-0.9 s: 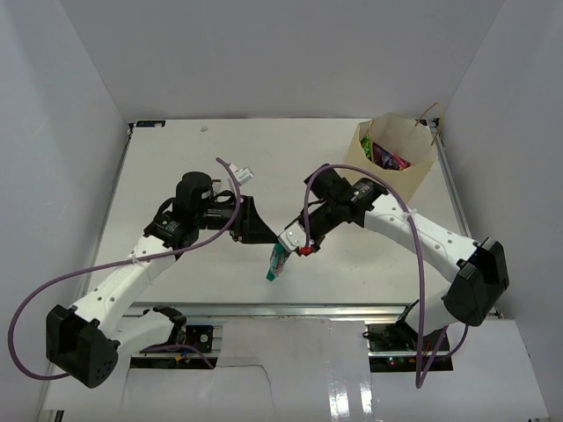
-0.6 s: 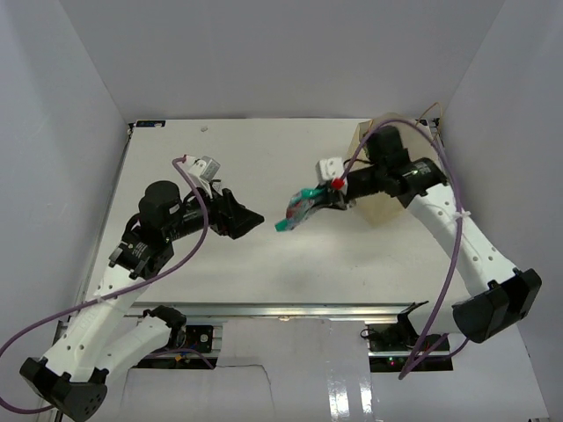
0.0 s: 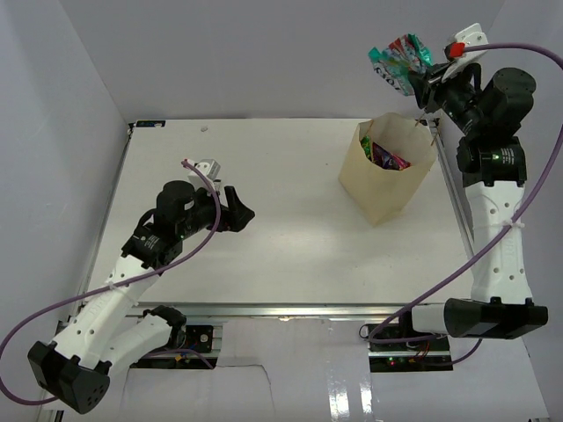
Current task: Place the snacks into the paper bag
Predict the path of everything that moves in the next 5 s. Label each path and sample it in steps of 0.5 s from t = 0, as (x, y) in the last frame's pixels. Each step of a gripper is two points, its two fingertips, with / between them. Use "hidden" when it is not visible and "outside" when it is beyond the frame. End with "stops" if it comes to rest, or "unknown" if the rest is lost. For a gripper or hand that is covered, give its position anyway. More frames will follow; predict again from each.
teal snack packet: (400, 63) (393, 122) (403, 151) stops
dark purple candy packet: hidden hidden (208, 202) (208, 202) (209, 202) (221, 208) (269, 220) (278, 222) (280, 221) (292, 189) (396, 100)
robot's left gripper: (231, 209)/(254, 212) (225, 210)/(250, 212) (214, 203)/(239, 200) (208, 195)/(233, 192) (204, 197)/(220, 197) (221, 205)/(222, 204) (267, 222)/(268, 222) (277, 221)/(278, 221) (279, 221)/(282, 221) (266, 218)/(276, 222) (252, 223)/(267, 226)
robot's right gripper: (408, 74)/(418, 69) (403, 130)/(411, 126) (391, 137)/(418, 121) (373, 150)/(394, 122) (360, 193)/(373, 168) (350, 203)/(359, 178) (303, 209)/(314, 196) (276, 205)/(291, 205) (276, 205)/(279, 205) (287, 176)/(288, 175) (400, 77)/(403, 74)

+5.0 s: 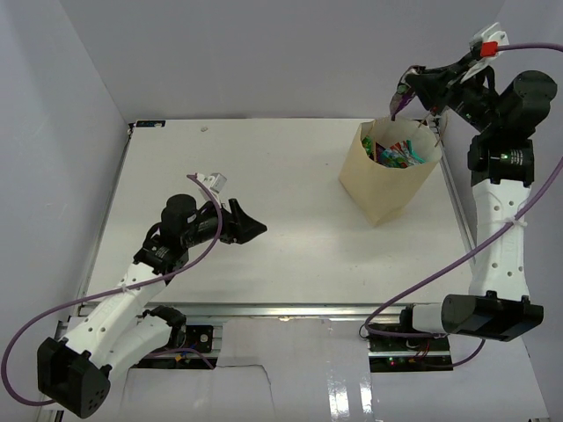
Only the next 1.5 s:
dark purple candy packet: (403, 95) (396, 130) (391, 156) (391, 156)
robot's left gripper: (252, 224)/(266, 227) (247, 224)/(264, 227) (229, 217)/(252, 218) (208, 190)/(236, 193)
robot's right gripper: (406, 76)/(409, 73) (392, 122)/(407, 113) (395, 135)/(423, 122) (405, 190)/(438, 183)

